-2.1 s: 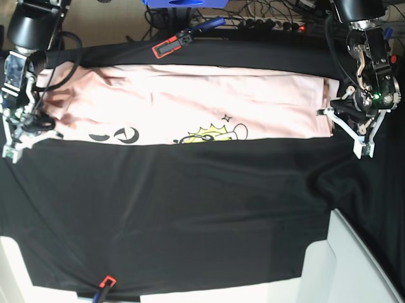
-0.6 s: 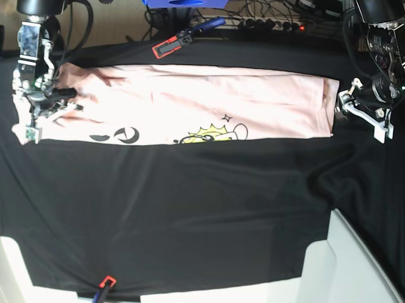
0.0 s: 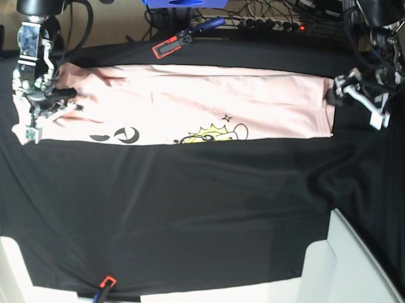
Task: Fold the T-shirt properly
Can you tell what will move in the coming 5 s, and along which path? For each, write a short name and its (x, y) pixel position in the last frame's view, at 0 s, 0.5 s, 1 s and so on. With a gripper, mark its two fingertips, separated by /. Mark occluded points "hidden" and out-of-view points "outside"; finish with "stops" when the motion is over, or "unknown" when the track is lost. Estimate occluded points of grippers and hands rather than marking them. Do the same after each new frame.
pink printed T-shirt: (175, 105) (175, 105) (176, 109) (172, 112) (152, 110) (133, 109) stops
robot's left gripper: (347, 93)/(325, 96) (333, 101)/(310, 102) (315, 99)/(313, 99) (330, 117)/(329, 118) (257, 118)/(256, 117) (183, 118)/(181, 118) (179, 117)/(176, 116) (162, 137)/(142, 124) (261, 126)/(261, 126) (322, 131)/(321, 131) (318, 120)/(318, 120)
robot's right gripper: (54, 113)/(54, 113) (54, 113)/(54, 113) (54, 113)/(54, 113) (54, 113)/(54, 113) (54, 113)/(54, 113) (54, 113)/(54, 113) (55, 114)/(54, 114) (55, 114)/(55, 114) (51, 118)/(51, 118) (38, 128)/(27, 124) (44, 126)/(20, 120)

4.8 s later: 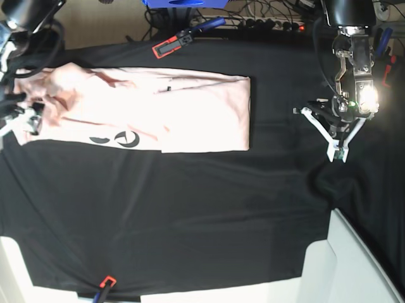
pink printed T-shirt: (133, 110) (133, 110) (133, 110) (133, 110) (133, 110) (133, 110) (117, 109) (106, 111) (112, 113) (123, 113) (135, 113)
robot's left gripper: (318, 119)/(317, 119) (319, 120)/(319, 120) (320, 119)/(319, 119) (320, 119)/(319, 119) (317, 119)/(317, 119) (318, 120)/(317, 120) (309, 115)/(309, 115) (299, 114)/(298, 113) (302, 103)/(302, 103) (337, 104)/(336, 104) (338, 100)/(338, 100)
robot's right gripper: (39, 131)/(11, 124) (45, 116)/(24, 109) (33, 110)/(13, 102) (29, 110)/(10, 101) (40, 114)/(21, 104) (39, 105)/(35, 103) (22, 105)/(20, 104) (3, 118)/(1, 118) (28, 131)/(26, 131) (95, 131)/(92, 132) (145, 130)/(142, 131)

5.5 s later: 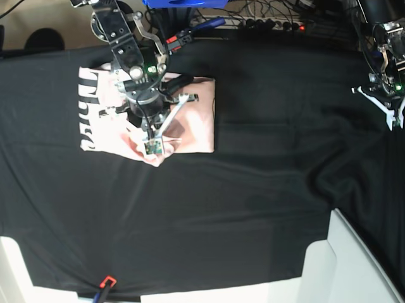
pink printed T-shirt: (147, 113) (152, 114) (155, 114) stops
robot's left gripper: (373, 86)/(373, 86) (374, 84)/(374, 84) (374, 84)/(374, 84) (373, 84)/(373, 85) (374, 88)/(374, 88) (371, 82)/(371, 82) (368, 81)/(368, 81) (366, 84)/(366, 84) (366, 85)/(366, 85) (361, 87)/(361, 87) (361, 91)/(361, 91)
robot's right gripper: (156, 126)/(153, 126) (185, 127)/(182, 128) (189, 131)/(186, 131) (226, 127)/(198, 134) (125, 150)/(124, 150) (149, 121)/(149, 121) (186, 96)/(186, 96) (190, 102)/(189, 102) (194, 92)/(193, 92) (202, 80)/(201, 81) (200, 128)/(199, 128)

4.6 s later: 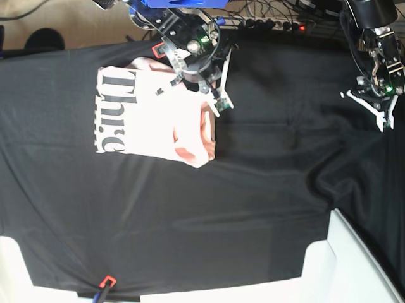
robot's left gripper: (361, 89)/(361, 89) (361, 90)/(361, 90) (361, 90)/(360, 91) (342, 91)/(342, 91) (313, 110)/(300, 107) (281, 110)/(269, 105) (292, 112)/(271, 106) (281, 101)/(257, 96) (262, 113)/(242, 106) (242, 113)/(223, 107) (223, 105)/(206, 103)
robot's right gripper: (202, 83)/(201, 83) (195, 132)/(195, 133) (202, 122)/(202, 122) (216, 132)/(216, 132) (140, 160)/(140, 160) (135, 150)/(134, 150) (117, 143)/(117, 143) (121, 141)/(120, 141) (116, 131)/(116, 131) (119, 127)/(119, 128) (127, 116)/(126, 116)

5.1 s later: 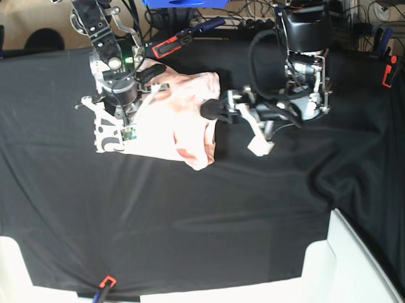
pink printed T-shirt: (156, 114) (162, 126) (167, 138) (173, 150) (171, 158) (169, 167) (164, 169) (155, 175) (150, 177) stops
robot's left gripper: (218, 107)/(200, 105) (186, 111)/(172, 108) (184, 119)/(181, 118) (204, 167)/(201, 165) (222, 180)/(219, 176) (199, 200)/(196, 196) (182, 196)/(179, 191) (161, 210)/(159, 206) (163, 206)/(161, 202) (162, 207)/(159, 202) (161, 204)/(158, 198)
robot's right gripper: (127, 116)/(126, 116) (126, 116)/(126, 116) (107, 127)/(107, 127) (85, 127)/(85, 127) (85, 128)/(84, 128) (85, 128)/(85, 128) (85, 131)/(84, 131) (85, 131)/(85, 131) (90, 135)/(90, 135) (108, 132)/(108, 132) (116, 128)/(116, 128)

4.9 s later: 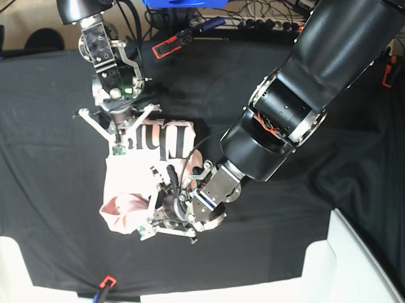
robot's left gripper: (161, 203)/(159, 198) (168, 256)/(150, 233) (149, 208)/(149, 208) (170, 149)/(170, 149) (180, 169)/(180, 168) (182, 186)/(181, 186) (179, 197)/(179, 197) (171, 183)/(171, 183) (261, 171)/(260, 171) (279, 103)/(279, 103) (296, 65)/(296, 65)
robot's right gripper: (117, 127)/(117, 127) (116, 127)/(116, 127) (113, 127)/(113, 127) (103, 132)/(102, 132) (115, 127)/(115, 127) (134, 138)/(134, 138) (130, 128)/(130, 128) (122, 137)/(122, 137) (78, 130)/(78, 130) (77, 60)/(76, 60) (81, 7)/(81, 7)

